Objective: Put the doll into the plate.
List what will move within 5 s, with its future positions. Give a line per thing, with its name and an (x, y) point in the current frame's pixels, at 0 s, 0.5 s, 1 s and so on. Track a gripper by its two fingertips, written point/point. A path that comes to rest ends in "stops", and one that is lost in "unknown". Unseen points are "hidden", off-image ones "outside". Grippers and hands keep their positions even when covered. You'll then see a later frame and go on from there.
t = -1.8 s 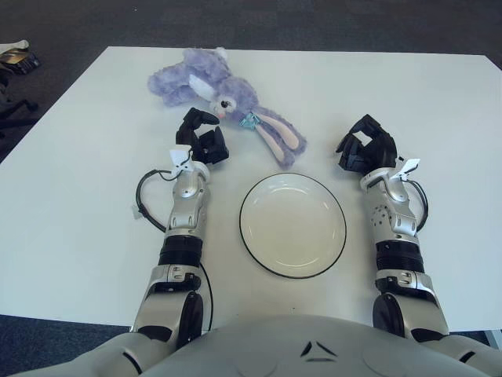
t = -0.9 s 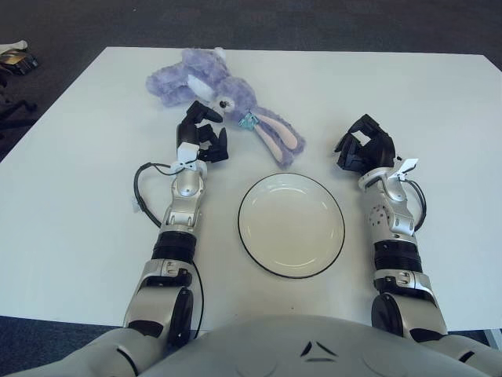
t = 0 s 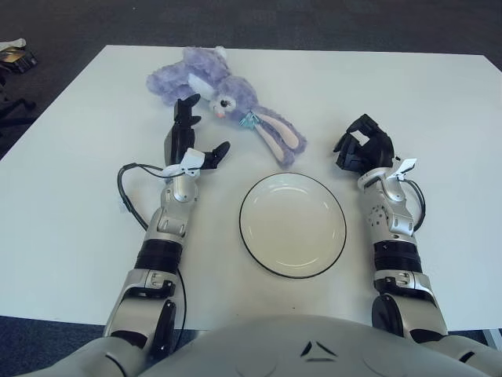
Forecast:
left gripper: (228, 142)/(199, 95) (220, 141)/(186, 82) (207, 134)/(179, 67) (197, 123)/(177, 49) (192, 110)/(182, 31) (191, 104)/(189, 24) (195, 99)/(196, 22) (198, 96)/(199, 24) (200, 96)/(199, 29) (200, 97)/(196, 35) (197, 101)/(192, 44)

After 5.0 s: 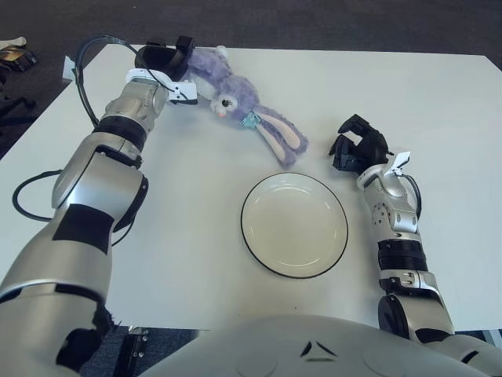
left gripper: (197, 101)/(192, 44) (196, 101)/(193, 44) (199, 98)/(199, 46) (202, 96)/(207, 49) (202, 95)/(210, 52) (201, 94)/(206, 51) (202, 95)/(209, 53) (204, 96)/(213, 55) stops
right gripper: (341, 136)/(329, 155) (341, 136)/(329, 155) (341, 136)/(329, 155) (341, 136)/(329, 155) (341, 136)/(329, 155) (340, 136)/(329, 156) (340, 136)/(329, 156) (340, 137)/(329, 156) (325, 136)/(320, 138) (310, 133)/(310, 126) (293, 130)/(298, 115)

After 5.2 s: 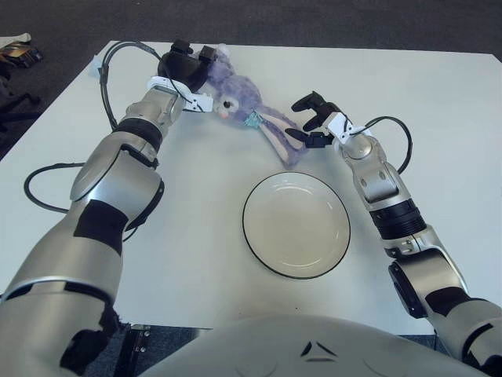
left gripper: (207, 96)/(216, 57) (208, 96)/(216, 57) (208, 96)/(217, 57) (209, 96)/(217, 57) (209, 96)/(218, 57) (213, 96)/(222, 56) (215, 95)/(224, 54) (221, 93)/(231, 48) (227, 94)/(235, 44) (229, 98)/(235, 45) (219, 106)/(235, 57)
right gripper: (285, 130)/(293, 109) (281, 126)/(286, 105) (277, 125)/(282, 105) (273, 126)/(279, 107) (270, 127)/(275, 109) (275, 132)/(279, 121) (284, 138)/(285, 128) (291, 141)/(291, 133) (298, 142)/(299, 135) (306, 145)/(307, 138) (312, 149)/(312, 142)

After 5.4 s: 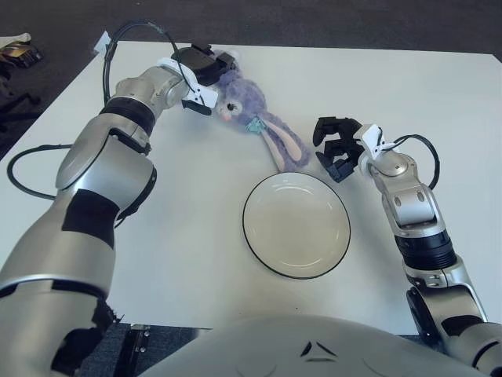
purple plush rabbit doll: (229, 101) (227, 100) (228, 98) (229, 102) (231, 106) (235, 110) (239, 114) (243, 117) (249, 120) stops
left gripper: (211, 112)/(235, 66) (201, 108)/(235, 66) (209, 106)/(237, 66) (213, 109)/(244, 75) (222, 114)/(248, 79) (233, 115)/(246, 79) (231, 106)/(240, 83) (234, 103)/(242, 88) (246, 105)/(253, 94) (244, 106)/(253, 95) (235, 105)/(244, 93)
right gripper: (316, 152)/(315, 145) (317, 159)/(315, 150) (315, 165)/(312, 155) (316, 170)/(313, 159) (317, 175)/(313, 162) (318, 177)/(314, 164) (318, 180)/(314, 167) (317, 182)/(314, 168) stops

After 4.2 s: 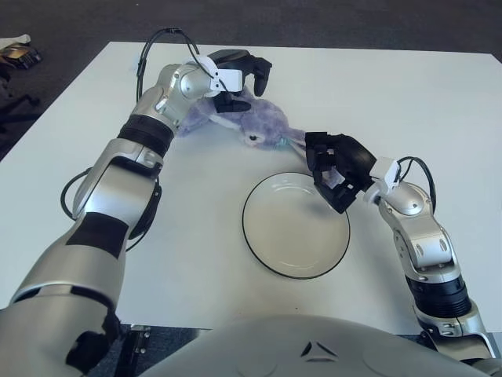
purple plush rabbit doll: (252, 122) (252, 123) (252, 123) (252, 123) (252, 123) (252, 123) (252, 123) (252, 123) (256, 123) (262, 123) (266, 122)
left gripper: (250, 106)/(258, 96) (240, 106)/(249, 94) (231, 105)/(241, 92) (229, 101)/(238, 80) (224, 97)/(234, 67) (213, 104)/(233, 62) (207, 111)/(229, 66) (205, 120)/(228, 74) (211, 128)/(236, 80) (224, 130)/(249, 79) (238, 126)/(260, 73)
right gripper: (315, 184)/(311, 170) (315, 185)/(311, 171) (315, 185)/(311, 172) (316, 187)/(311, 174) (316, 188)/(311, 175) (316, 188)/(311, 175) (316, 189)/(311, 176) (316, 191)/(311, 178) stops

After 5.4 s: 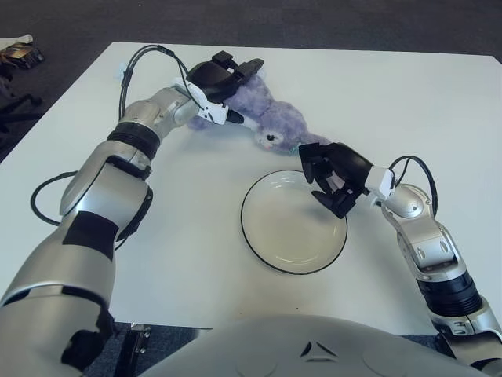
purple plush rabbit doll: (267, 122) (269, 119) (270, 119) (271, 119) (274, 121) (275, 122) (276, 120) stops
white plate with dark rim: (294, 222) (294, 222) (293, 221) (291, 214) (289, 212) (285, 220) (283, 224) stops
left gripper: (243, 120)/(263, 62) (249, 106)/(255, 38) (251, 104)/(249, 36) (250, 111)/(253, 51) (246, 123)/(257, 70) (242, 128)/(257, 77) (242, 129)/(257, 77) (242, 131)/(255, 78) (243, 129)/(254, 79) stops
right gripper: (312, 192)/(310, 183) (312, 192)/(311, 184) (313, 193)/(311, 185) (315, 195)/(314, 187) (315, 199)/(313, 190) (313, 200)/(312, 191) (312, 201)/(311, 191) (313, 200)/(312, 192) (325, 197)/(324, 189) (350, 169)/(351, 163) (360, 153)/(364, 148)

